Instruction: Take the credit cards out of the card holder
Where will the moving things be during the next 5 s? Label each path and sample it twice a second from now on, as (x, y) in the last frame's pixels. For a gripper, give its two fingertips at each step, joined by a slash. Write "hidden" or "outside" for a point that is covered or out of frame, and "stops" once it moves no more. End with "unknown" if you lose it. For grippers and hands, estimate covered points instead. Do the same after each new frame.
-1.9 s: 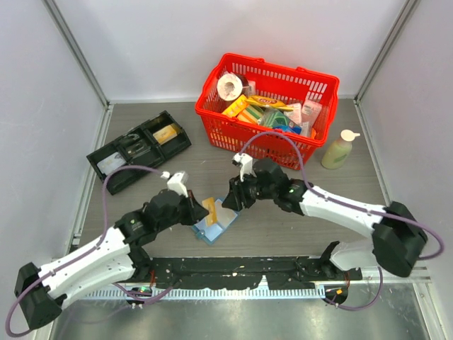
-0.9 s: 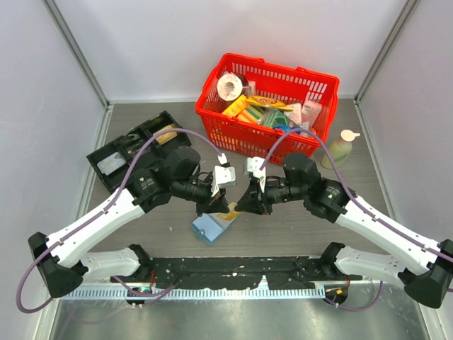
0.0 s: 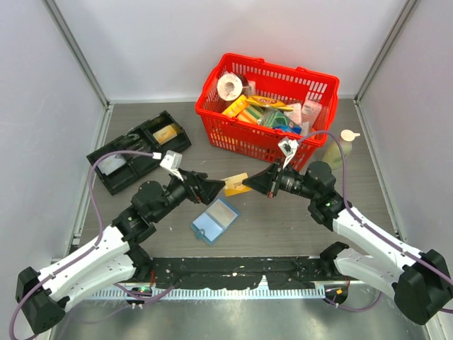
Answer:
blue card holder: (215, 221) (215, 221) (215, 221) (215, 221) (215, 221) (215, 221) (215, 221) (215, 221) (215, 221) (218, 219) (222, 215)
gold credit card: (236, 184) (234, 180) (234, 180) (228, 175) (182, 150) (165, 131) (165, 133) hidden (165, 134) stops
robot's left gripper: (208, 175)/(224, 181) (224, 175)/(232, 177) (227, 176)/(230, 177) (226, 175)/(226, 175) (179, 148)/(179, 148) (161, 126)/(161, 126) (155, 129)/(163, 119) (159, 131)/(171, 123) (204, 205)/(214, 203) (200, 228)/(209, 227) (204, 227)/(206, 227)
robot's right gripper: (243, 181)/(243, 181) (242, 177)/(242, 177) (243, 176)/(243, 176) (245, 176)/(248, 171) (266, 164)/(281, 163) (270, 169)/(287, 165) (263, 175)/(281, 170) (253, 181)/(268, 176) (237, 199)/(248, 193) (227, 213)/(235, 209) (229, 215)/(235, 212)

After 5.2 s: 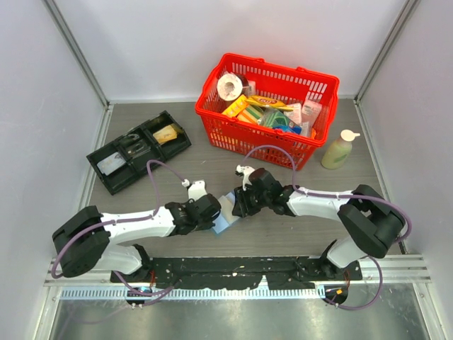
gold credit card: (230, 207) (232, 204) (231, 204) (235, 205) (233, 206) (232, 207) (230, 208) (222, 212) (217, 211) (226, 211) (236, 215)
robot's left gripper: (209, 221)/(210, 221) (210, 218)/(214, 217) (208, 210)/(216, 208) (223, 205)/(229, 202) (221, 209)/(227, 205) (224, 209)/(227, 206) (225, 206)/(225, 206) (217, 213)/(217, 213) (208, 212)/(208, 212) (226, 206)/(226, 206) (234, 212)/(234, 212)
robot's right gripper: (232, 214)/(238, 211) (227, 213)/(233, 210) (233, 209)/(238, 207) (240, 201)/(249, 197) (239, 206)/(245, 204) (238, 208)/(242, 207) (237, 208)/(242, 207) (238, 206)/(242, 206) (240, 205)/(250, 202) (241, 198)/(248, 184) (241, 210)/(241, 206)

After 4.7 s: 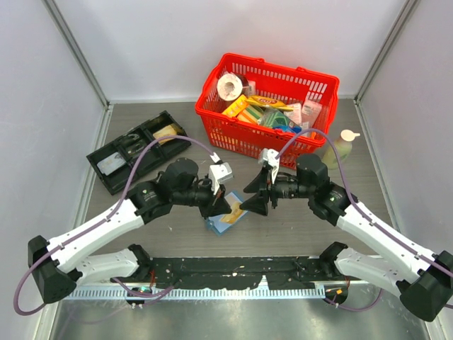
gold credit card: (232, 213) (235, 208) (233, 192) (233, 184) (234, 179) (228, 174) (215, 166) (202, 158) (176, 141) (164, 130) (165, 133)
robot's left gripper: (231, 210)/(231, 211) (234, 208)/(235, 212) (207, 183)/(225, 197) (212, 180)/(226, 185) (222, 180)/(223, 180) (221, 178)/(224, 180) (228, 182)/(228, 182) (212, 171)/(212, 171) (168, 147)/(168, 147) (163, 126)/(163, 126) (159, 130)/(166, 123)
robot's right gripper: (240, 206)/(243, 191) (241, 208)/(241, 208) (239, 188)/(239, 188) (241, 180)/(241, 180) (242, 177)/(242, 177) (242, 176)/(242, 175) (242, 176)/(242, 176) (240, 179)/(245, 173) (245, 183)/(256, 176) (245, 191)/(258, 181) (247, 196)/(260, 186)

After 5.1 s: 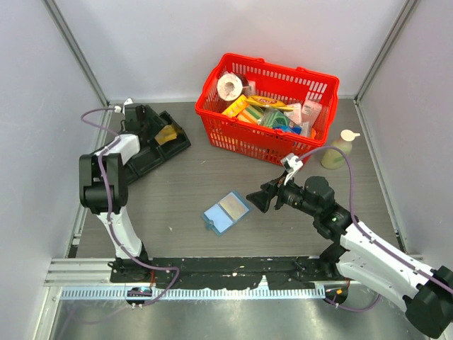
robot's left gripper: (157, 131)/(166, 122) (163, 130)/(176, 123) (200, 182)/(212, 179) (209, 211)/(215, 210) (210, 219)/(214, 218) (214, 217)/(216, 217) (206, 215)/(213, 213) (204, 210)/(212, 208) (199, 212)/(207, 209) (200, 223)/(205, 221) (204, 222)/(207, 221)
robot's right gripper: (247, 196)/(260, 186) (244, 197)/(256, 188) (238, 205)/(251, 198) (235, 211)/(247, 206) (236, 214)/(246, 210) (233, 211)/(242, 207) (229, 213)/(236, 209) (223, 216)/(228, 212) (218, 217)/(224, 212) (225, 212)/(235, 206) (225, 215)/(234, 209)

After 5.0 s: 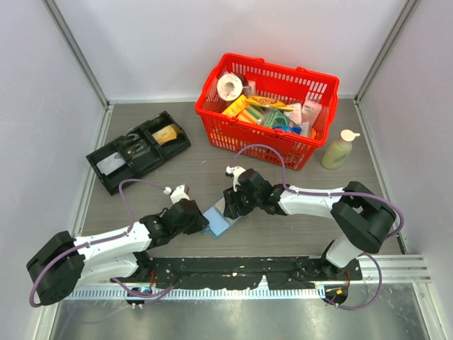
gold credit card: (226, 209) (227, 209) (227, 209) (228, 209) (227, 210) (224, 213) (222, 214) stops
robot's left gripper: (204, 222)/(208, 221) (204, 222)/(208, 221) (205, 222)/(209, 220) (206, 222)/(210, 220) (206, 221)/(212, 219) (200, 220)/(211, 215) (199, 216)/(211, 210) (208, 213)/(212, 211) (209, 221)/(215, 218) (213, 219)/(217, 216) (213, 220)/(218, 215)
robot's right gripper: (225, 215)/(234, 209) (228, 212)/(238, 207) (230, 212)/(240, 207) (229, 214)/(238, 209) (225, 219)/(234, 213) (221, 223)/(230, 216) (218, 222)/(226, 216) (218, 218)/(225, 214) (225, 219)/(230, 216) stops

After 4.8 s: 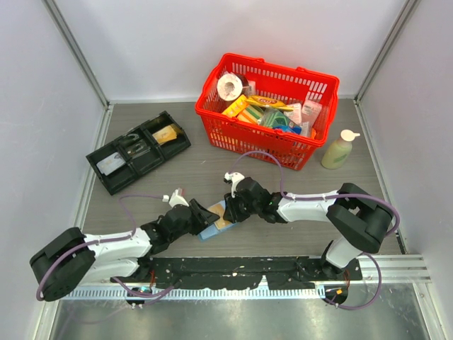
blue card holder: (217, 220) (216, 220) (212, 219) (213, 219) (218, 216) (222, 214) stops
gold credit card: (220, 216) (219, 215) (214, 215) (212, 217) (218, 214) (223, 211) (224, 210) (224, 210) (226, 210) (222, 208) (213, 204)
robot's left gripper: (212, 220)/(218, 215) (214, 219)/(216, 218) (210, 216)/(211, 215) (202, 221)/(202, 221) (203, 222)/(207, 218) (208, 215)/(212, 212) (209, 216)/(216, 211) (216, 213)/(222, 208) (218, 211)/(225, 205) (221, 211)/(222, 210) (211, 207)/(211, 207)
robot's right gripper: (224, 218)/(228, 215) (224, 217)/(228, 215) (223, 213)/(223, 213) (227, 211)/(228, 211) (229, 211)/(234, 209) (227, 212)/(230, 211) (230, 211)/(232, 211) (231, 211)/(233, 211) (231, 211)/(233, 211) (231, 211)/(233, 211) (234, 212)/(238, 211)

